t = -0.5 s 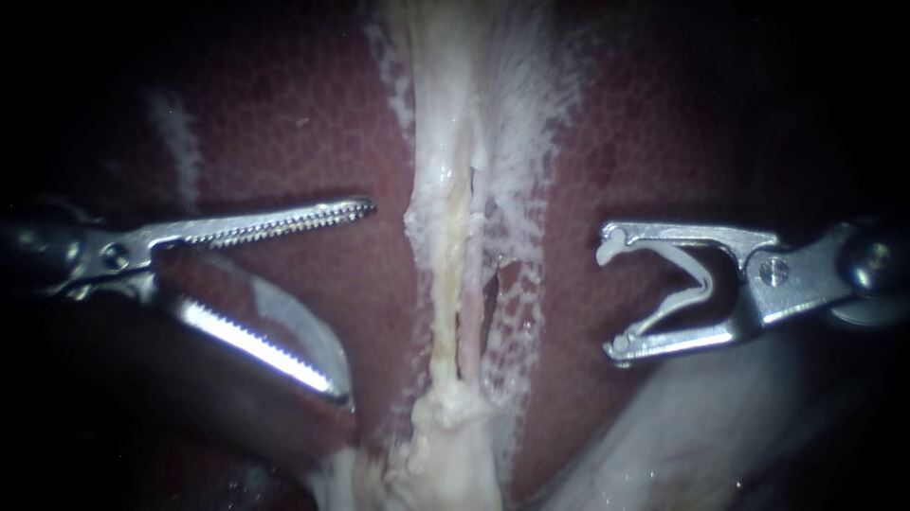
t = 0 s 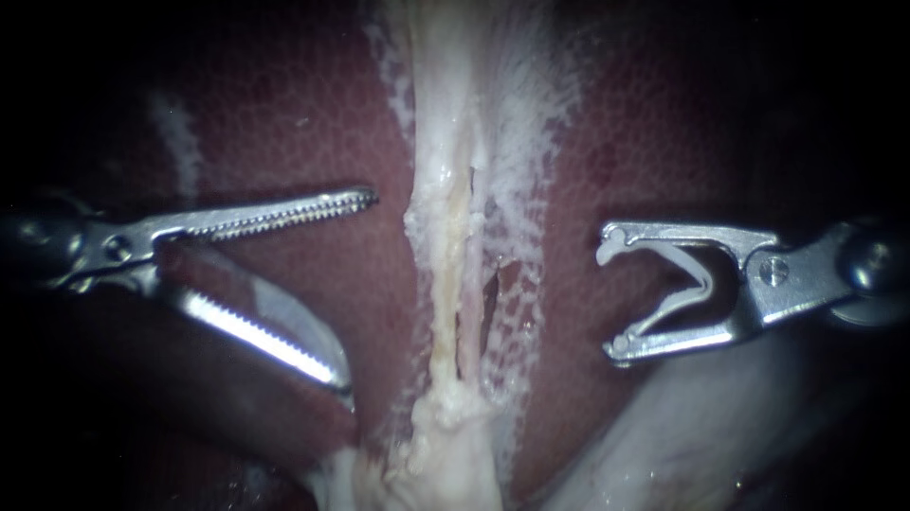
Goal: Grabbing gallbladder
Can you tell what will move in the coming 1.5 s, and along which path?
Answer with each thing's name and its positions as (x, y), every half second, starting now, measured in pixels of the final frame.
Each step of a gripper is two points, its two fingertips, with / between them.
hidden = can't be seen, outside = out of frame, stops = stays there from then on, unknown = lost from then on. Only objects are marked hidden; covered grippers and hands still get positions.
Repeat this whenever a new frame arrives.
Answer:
left gripper: (377, 196)/(348, 392) (411, 160)/(405, 341) (427, 182)/(425, 331) (442, 203)/(445, 321)

